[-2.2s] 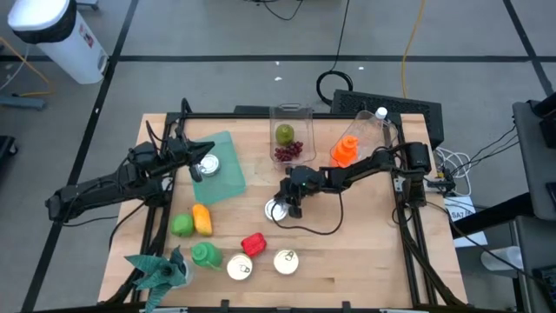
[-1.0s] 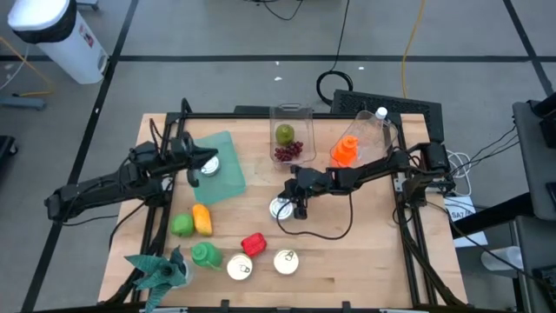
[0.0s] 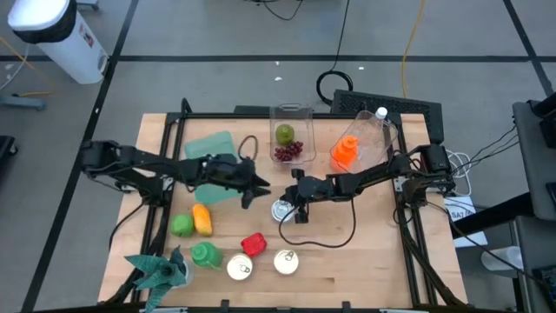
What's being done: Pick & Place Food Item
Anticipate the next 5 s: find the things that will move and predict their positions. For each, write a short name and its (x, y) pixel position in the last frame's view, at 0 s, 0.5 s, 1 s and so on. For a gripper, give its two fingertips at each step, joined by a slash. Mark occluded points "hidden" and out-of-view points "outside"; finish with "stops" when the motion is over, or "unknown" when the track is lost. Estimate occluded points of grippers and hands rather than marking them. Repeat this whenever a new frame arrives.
silver can: (283, 211) (282, 212) (281, 212) (281, 213) (281, 213) (281, 214) (281, 216) (283, 223) (277, 226) (279, 224) (281, 222)
robot's left gripper: (270, 185)/(271, 193) (272, 200)/(274, 211) (272, 200)/(274, 211) (270, 193)/(272, 206) (276, 192)/(279, 207) (275, 205)/(278, 221) (277, 205)/(279, 219) (280, 214)/(281, 214) (282, 212)/(282, 212) (284, 207)/(284, 207) (276, 211)/(276, 211)
robot's right gripper: (280, 199)/(280, 199) (279, 200)/(279, 200) (278, 200)/(278, 200) (279, 201)/(279, 201) (278, 204)/(278, 204) (279, 206)/(279, 206) (277, 208)/(277, 208) (278, 207)/(278, 207) (288, 215)/(288, 215) (291, 208)/(291, 206) (289, 211)/(289, 206)

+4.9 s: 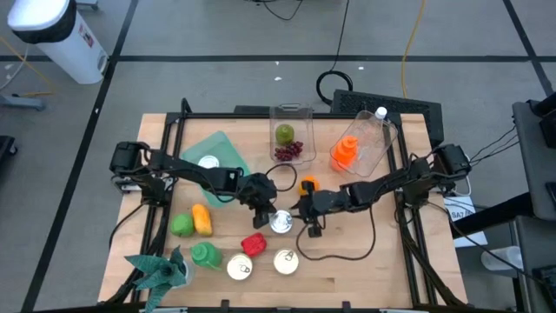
silver can: (281, 222) (281, 222) (281, 220) (283, 219) (288, 218) (288, 219) (287, 221) (287, 222) (280, 214) (247, 170) (208, 160)
robot's left gripper: (277, 211)/(277, 212) (277, 207)/(277, 209) (276, 207)/(277, 209) (276, 208)/(276, 210) (276, 208)/(276, 209) (278, 204)/(280, 214) (283, 214)/(286, 228) (287, 219)/(288, 224) (286, 220)/(286, 225) (245, 165)/(248, 171) (205, 155)/(211, 159)
robot's right gripper: (290, 215)/(289, 210) (285, 213)/(285, 208) (284, 210)/(284, 206) (286, 206)/(286, 206) (285, 206)/(285, 206) (285, 206)/(285, 206) (283, 210)/(283, 210) (283, 209)/(283, 209) (283, 209)/(283, 204) (295, 207)/(295, 198) (297, 205)/(297, 197)

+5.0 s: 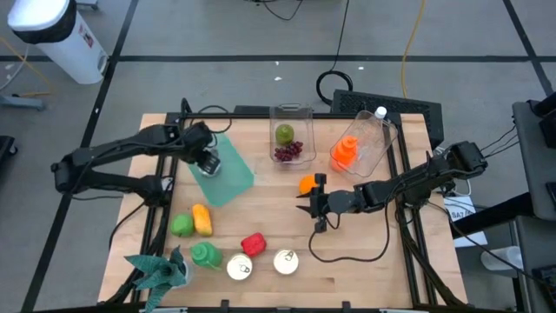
silver can: (208, 160) (214, 162) (224, 170) (222, 184) (221, 185) (222, 182) (222, 183) (225, 188) (228, 192) (224, 192) (220, 191)
robot's left gripper: (205, 155)/(211, 159) (211, 161)/(215, 165) (222, 169)/(226, 173) (220, 183)/(222, 188) (217, 178)/(219, 187) (216, 175)/(219, 188) (217, 173)/(220, 182) (219, 176)/(221, 181) (226, 186)/(227, 191) (221, 188)/(222, 193) (218, 173)/(219, 186)

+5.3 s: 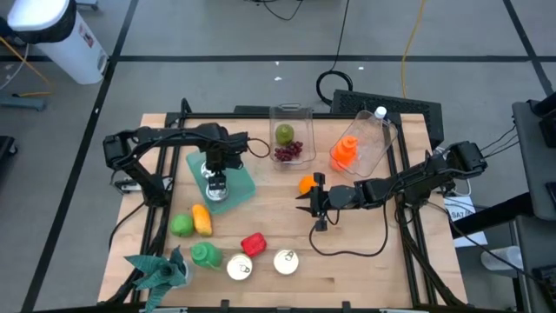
robot's left gripper: (215, 173)/(216, 185) (243, 164)/(243, 165) (225, 155)/(225, 155) (229, 160)/(229, 160) stops
robot's right gripper: (296, 206)/(296, 199) (296, 206)/(296, 198) (296, 207)/(296, 200) (294, 204)/(294, 197) (294, 204)/(293, 197) (292, 203)/(292, 196) (295, 217)/(291, 209) (292, 194)/(292, 186) (305, 197)/(302, 184) (301, 200)/(301, 177) (304, 198)/(311, 176)

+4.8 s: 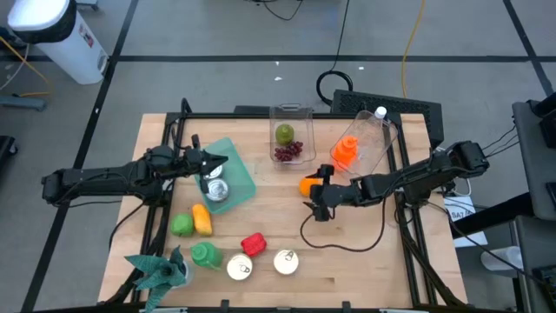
orange fruit: (309, 186) (309, 186) (308, 189) (308, 194) hidden hidden (321, 193) (320, 195) (320, 198) stops
robot's right gripper: (304, 201)/(306, 178) (307, 196)/(314, 175) (307, 195)/(313, 174) (308, 206)/(306, 185) (305, 207)/(305, 185) (308, 206)/(308, 185) (310, 206)/(310, 184) (320, 207)/(320, 186) (318, 210)/(314, 188) stops

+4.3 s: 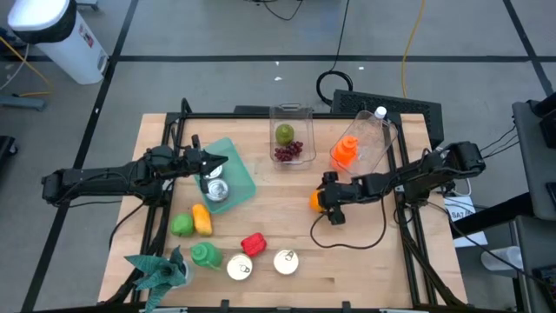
orange fruit: (320, 200) (319, 201) (318, 202) (303, 177) (295, 139) (299, 135) (300, 135) (300, 129) stops
robot's left gripper: (228, 157)/(228, 159) (228, 157)/(228, 159) (228, 157)/(228, 159) (228, 157)/(228, 158) (228, 157)/(228, 158) (228, 156)/(228, 158) (228, 156)/(228, 158) (228, 156)/(228, 158) (227, 155)/(228, 156) (226, 152)/(227, 153) (217, 149)/(217, 151)
robot's right gripper: (319, 211)/(316, 190) (319, 211)/(317, 190) (316, 210)/(315, 192) (298, 211)/(295, 191) (291, 144)/(297, 126) (297, 144)/(303, 128) (292, 144)/(300, 125) (290, 135)/(298, 115) (324, 142)/(326, 129) (333, 154)/(333, 153) (336, 158)/(336, 158)

